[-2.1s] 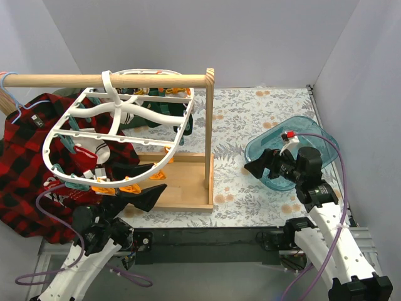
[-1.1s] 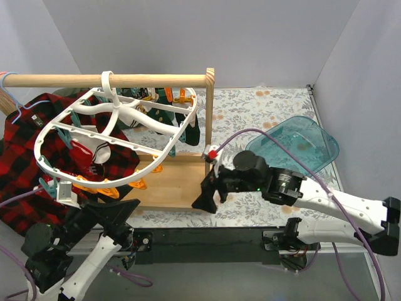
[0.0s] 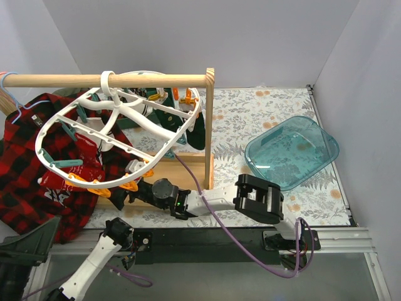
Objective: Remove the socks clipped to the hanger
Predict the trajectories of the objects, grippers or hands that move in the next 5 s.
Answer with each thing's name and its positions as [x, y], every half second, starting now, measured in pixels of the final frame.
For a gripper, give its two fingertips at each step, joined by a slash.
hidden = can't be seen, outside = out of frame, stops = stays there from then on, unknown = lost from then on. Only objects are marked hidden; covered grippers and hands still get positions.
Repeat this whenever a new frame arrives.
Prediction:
red patterned sock: [71, 176] [66, 180] [64, 189] [84, 205] [112, 216] [135, 212] [147, 214] stops
red patterned sock: [86, 152] [84, 153] [82, 158] [90, 167] [109, 176] [131, 176] [142, 173] [136, 173] [119, 192] [107, 208] [115, 182]
white sock with black stripes: [95, 135] [96, 137] [95, 140] [91, 150] [78, 163] [95, 165] [100, 166] [98, 165] [92, 168] [89, 171] [94, 162]
white oval clip hanger: [118, 125] [117, 125] [118, 125] [123, 124] [126, 124] [137, 122] [138, 120] [137, 120] stops
robot's left gripper: [60, 215]/[57, 217] [43, 221]/[43, 227] [39, 223]/[40, 227] [40, 221]/[43, 223] [84, 194]/[93, 196] [128, 181]/[136, 188] [142, 178]/[147, 188] [142, 180]/[147, 188] [113, 204]/[118, 214] [90, 206]/[95, 217] [81, 201]/[87, 212]
robot's right gripper: [103, 193]/[118, 172] [82, 191]/[97, 169] [75, 191]/[81, 181] [93, 199]/[93, 199] [133, 209]/[133, 209] [153, 218]/[155, 204] [169, 231]/[172, 202] [146, 229]/[146, 213] [147, 223]/[147, 222] [147, 221]/[147, 220] [147, 219]/[147, 218]

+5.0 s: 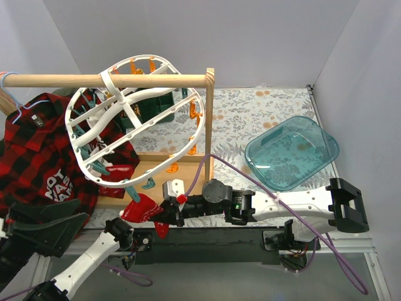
red patterned sock: [145, 213] [143, 213] [141, 211] [139, 210] [138, 209] [135, 209] [138, 211] [179, 199] [251, 148] [274, 152] [276, 161]
red patterned sock: [115, 180] [116, 176] [117, 172] [117, 174] [114, 175] [113, 171] [106, 174] [106, 172] [114, 171] [122, 164] [126, 161]
white sock with black stripes: [94, 161] [94, 163] [95, 162] [93, 163] [90, 163] [89, 162] [88, 161] [88, 161] [89, 162] [95, 154] [102, 147]
white oval clip hanger: [134, 119] [134, 116] [134, 116] [134, 118] [132, 120] [131, 120] [132, 122] [132, 122] [133, 119] [140, 113] [145, 112]
wooden clothes rack: [125, 139] [125, 139] [125, 139] [125, 139] [125, 139] [125, 139] [125, 139] [125, 139] [125, 139] [129, 134] [131, 132]
robot's left gripper: [84, 199]/[90, 211] [126, 186]/[133, 195] [129, 184]/[135, 193] [121, 178]/[129, 187] [119, 177]/[125, 185] [123, 179]/[126, 183] [121, 181]/[123, 184] [121, 181]/[124, 184] [132, 183]/[133, 187] [145, 175]/[146, 178] [146, 173]/[148, 176]
robot's right gripper: [147, 219]/[147, 218] [144, 221]/[144, 219] [144, 221]/[144, 220] [140, 216]/[140, 215] [137, 217]/[138, 216] [134, 218]/[134, 217] [136, 218]/[136, 217] [175, 207]/[175, 206] [245, 149]/[246, 149] [273, 152]/[274, 152] [263, 152]/[281, 155]

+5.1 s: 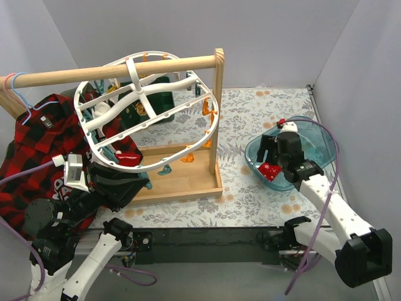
red patterned sock: [127, 161] [126, 161] [127, 161] [127, 161] [126, 163] [121, 178] [122, 188] [125, 195] stops
white sock with black stripes: [103, 145] [107, 143] [108, 143] [107, 145] [106, 147] [102, 154] [103, 155] [105, 154] stops
white oval clip hanger: [146, 112] [147, 112] [148, 111] [150, 112] [150, 113] [149, 118] stops
robot's left gripper: [146, 173]/[148, 176] [145, 173]/[146, 177] [143, 174]/[144, 178] [141, 175]/[143, 179] [139, 176]/[141, 180] [128, 185]/[135, 204] [101, 189]/[107, 198] [98, 167]/[96, 169] [104, 156]/[103, 155] [101, 165]/[101, 165] [105, 167]/[106, 168]
robot's right gripper: [258, 152]/[276, 154] [194, 188]/[207, 173] [143, 192]/[151, 172] [118, 189]/[125, 168] [115, 182]/[116, 180] [115, 189]/[115, 189] [120, 202]/[120, 202] [126, 209]/[126, 209] stops

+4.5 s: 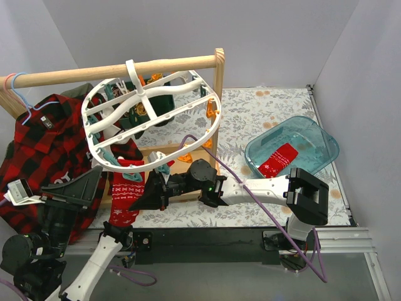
red patterned sock: [127, 193] [127, 194] [127, 195] [128, 196] [132, 194] [136, 191] [196, 169] [259, 145] [283, 150] [279, 168] [278, 168]
white sock with black stripes: [105, 153] [106, 153] [107, 153] [109, 152] [111, 153] [111, 154] [114, 161] [116, 168] stops
robot's left gripper: [100, 166]/[100, 166] [106, 166]/[107, 167] [111, 157]/[112, 158] [111, 153]/[112, 153] [112, 153]/[113, 153] [113, 154]/[113, 154] [114, 156]/[114, 156] [117, 156]/[118, 157] [119, 154]/[120, 156] [123, 154]/[125, 156] [124, 155]/[125, 157]
robot's right gripper: [128, 208]/[128, 208] [128, 208]/[128, 208] [129, 210]/[129, 210] [130, 211]/[128, 207] [130, 207]/[129, 202] [135, 202]/[135, 202] [164, 200]/[164, 200] [248, 143]/[248, 143] [285, 145]/[291, 149] [272, 150]/[288, 155] [221, 176]/[233, 168]

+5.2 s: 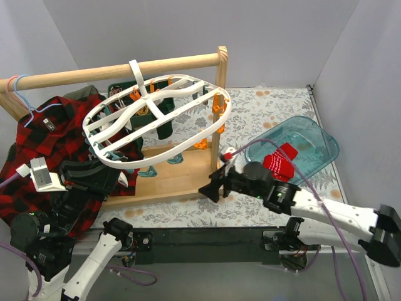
white sock with black stripes: [118, 171] [119, 170] [116, 173] [115, 178] [115, 179] [114, 178] [111, 178] [111, 179] [114, 179] stops
robot's left gripper: [124, 155]/[125, 157] [123, 157]/[125, 159] [123, 157]/[125, 159] [123, 157]/[125, 159] [123, 157]/[125, 159] [124, 157]/[125, 159] [122, 159]/[127, 164] [96, 172]/[103, 176] [100, 162]/[107, 157] [100, 149]/[106, 144] [101, 142]/[104, 139]
robot's right gripper: [198, 189]/[208, 177] [131, 181]/[141, 162] [118, 189]/[127, 169] [116, 200]/[121, 178] [114, 205]/[117, 182] [113, 198]/[118, 181] [112, 187]/[112, 187] [114, 190]/[114, 190] [117, 191]/[117, 191] stops

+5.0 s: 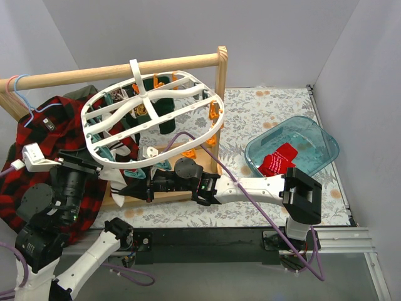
white sock with black stripes: [115, 181] [115, 181] [155, 197] [222, 161] [267, 151] [267, 156] stops
robot's left gripper: [101, 141]/[103, 139] [104, 141]/[106, 140] [101, 138]/[105, 137] [94, 137]/[98, 137] [95, 139]/[99, 139] [103, 146]/[107, 147] [106, 149]/[109, 152] stops
robot's right gripper: [118, 192]/[118, 192] [119, 193]/[119, 193] [153, 195]/[153, 195] [223, 153]/[223, 153] [266, 148]/[266, 148] [269, 155]/[271, 155] [259, 156]/[275, 157] [219, 175]/[232, 166] [167, 192]/[176, 175] [120, 178]/[129, 157] [95, 173]/[104, 153]

